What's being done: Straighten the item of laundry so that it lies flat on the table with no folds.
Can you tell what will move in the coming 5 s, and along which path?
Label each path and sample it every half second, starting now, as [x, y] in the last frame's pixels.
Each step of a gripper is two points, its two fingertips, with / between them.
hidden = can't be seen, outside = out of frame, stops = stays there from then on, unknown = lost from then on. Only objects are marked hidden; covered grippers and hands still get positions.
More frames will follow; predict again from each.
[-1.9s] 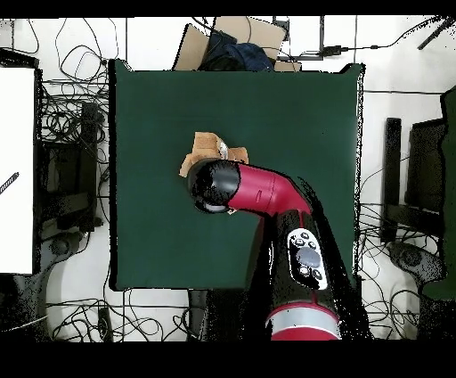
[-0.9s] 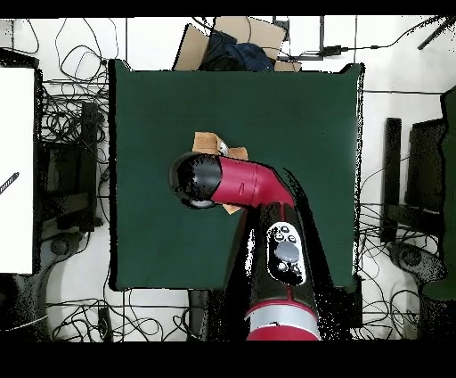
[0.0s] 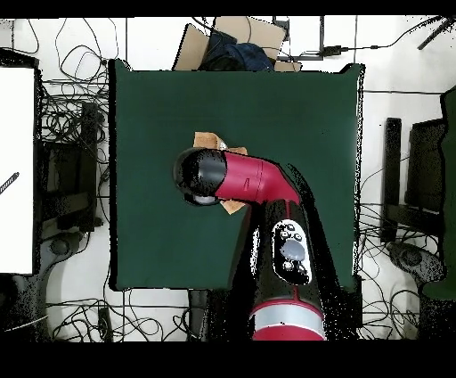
gripper: [200, 181]/[215, 182] [204, 184]/[219, 185] [205, 191]/[219, 191] [210, 193]/[213, 194] [211, 194]/[211, 194] [212, 192]/[212, 192] [216, 188]/[216, 188] [219, 189]/[219, 189] [217, 187]/[217, 187] [216, 186]/[216, 186] [214, 185]/[214, 185]

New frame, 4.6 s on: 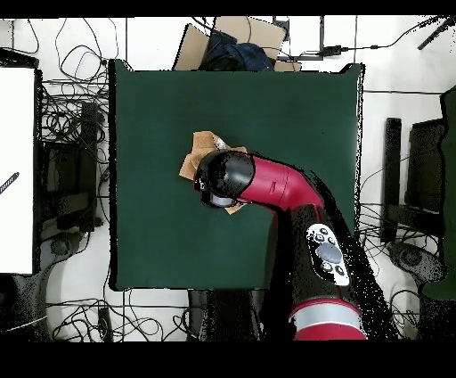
gripper: [214, 185]/[214, 185] [217, 182]/[217, 182] [220, 187]/[220, 187] [229, 187]/[229, 187] [237, 178]/[237, 178] [234, 171]/[234, 171] [232, 165]/[232, 165] [233, 161]/[233, 161] [238, 157]/[238, 157] [242, 156]/[242, 156] [243, 151]/[243, 151]

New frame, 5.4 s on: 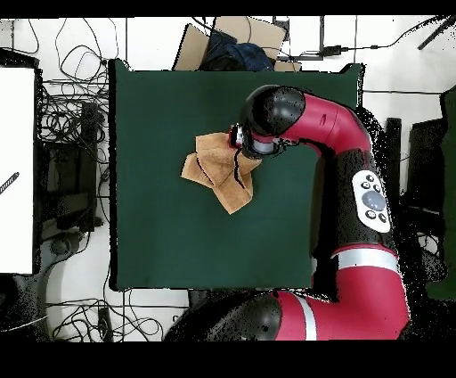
gripper: [246, 149]/[246, 149] [255, 140]/[255, 140] [255, 138]/[255, 138] [253, 134]/[253, 134] [258, 135]/[258, 135] [265, 136]/[265, 136] [265, 138]/[265, 138] [265, 137]/[265, 137] [267, 135]/[267, 135] [271, 132]/[271, 132] [273, 131]/[273, 131]

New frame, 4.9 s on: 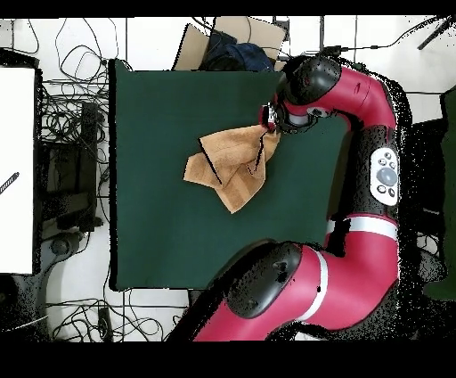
gripper: [273, 131]/[273, 131] [273, 132]/[273, 132] [266, 132]/[280, 131] [267, 130]/[280, 129] [259, 127]/[273, 126] [247, 138]/[261, 136] [238, 154]/[252, 151] [230, 160]/[244, 157] [220, 168]/[234, 165] [209, 174]/[223, 171] [203, 174]/[217, 172]

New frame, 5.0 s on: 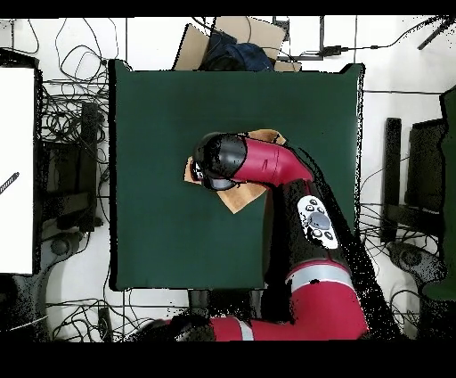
gripper: [203, 174]/[217, 172] [206, 180]/[220, 178] [205, 186]/[219, 184] [205, 189]/[219, 187] [206, 186]/[220, 184] [207, 172]/[221, 170] [208, 165]/[222, 163] [204, 172]/[218, 170] [203, 175]/[217, 172] [203, 173]/[217, 170] [200, 161]/[213, 158]

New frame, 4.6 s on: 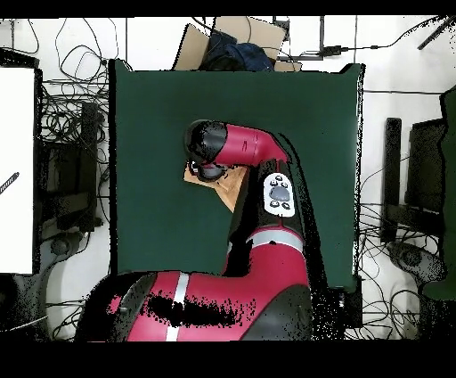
gripper: [203, 174]/[217, 171] [200, 162]/[214, 159] [193, 155]/[207, 152] [189, 157]/[203, 154] [189, 164]/[203, 161] [188, 167]/[201, 165] [187, 166]/[200, 164] [188, 164]/[201, 162] stops

